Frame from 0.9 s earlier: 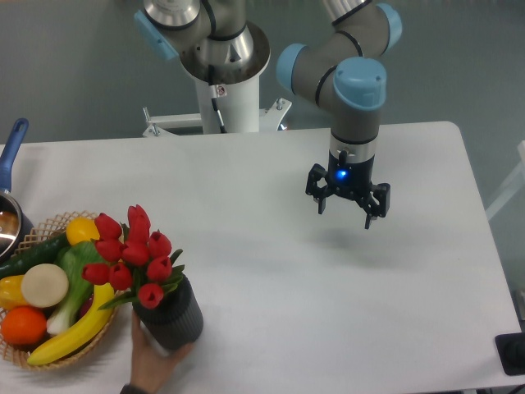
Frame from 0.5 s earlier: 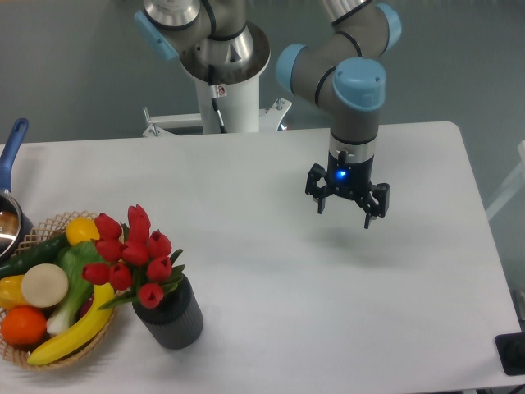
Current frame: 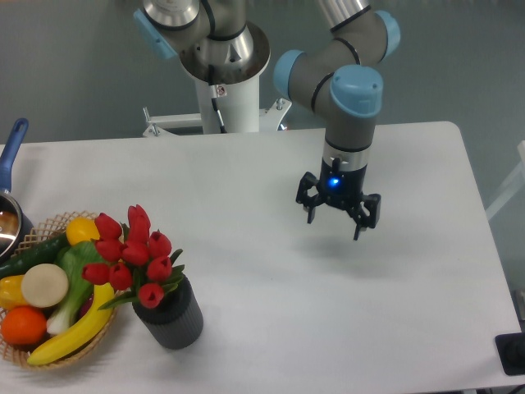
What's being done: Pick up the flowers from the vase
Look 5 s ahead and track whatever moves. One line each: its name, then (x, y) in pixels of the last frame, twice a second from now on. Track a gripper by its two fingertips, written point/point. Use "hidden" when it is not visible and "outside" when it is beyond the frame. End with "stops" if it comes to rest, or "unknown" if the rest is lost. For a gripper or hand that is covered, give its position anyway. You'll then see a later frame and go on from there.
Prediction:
red tulip bouquet: (136, 263) (136, 263) (136, 263) (136, 263) (135, 264) (131, 267) (128, 274) (133, 277) (148, 263) (163, 248) (178, 229)
gripper: (356, 236)/(313, 221) (315, 263)/(274, 242) (256, 275)/(218, 246) (215, 269)/(179, 235) (181, 293)/(150, 254) (169, 305)/(139, 263) (146, 290)/(141, 283) (150, 285)/(150, 285) (153, 274)/(153, 274) (167, 260)/(167, 260) (173, 244)/(173, 244)

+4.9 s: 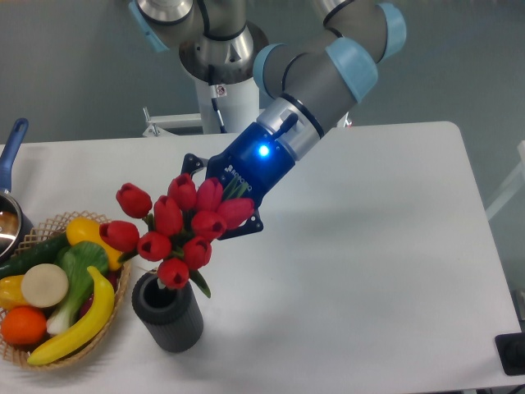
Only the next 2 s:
red tulip bouquet: (176, 231) (188, 214) (282, 223) (362, 234) (409, 245)
gripper: (173, 245)/(173, 245) (181, 231)/(181, 231) (234, 228)/(234, 228) (386, 251)/(386, 251) (420, 233)/(420, 233)

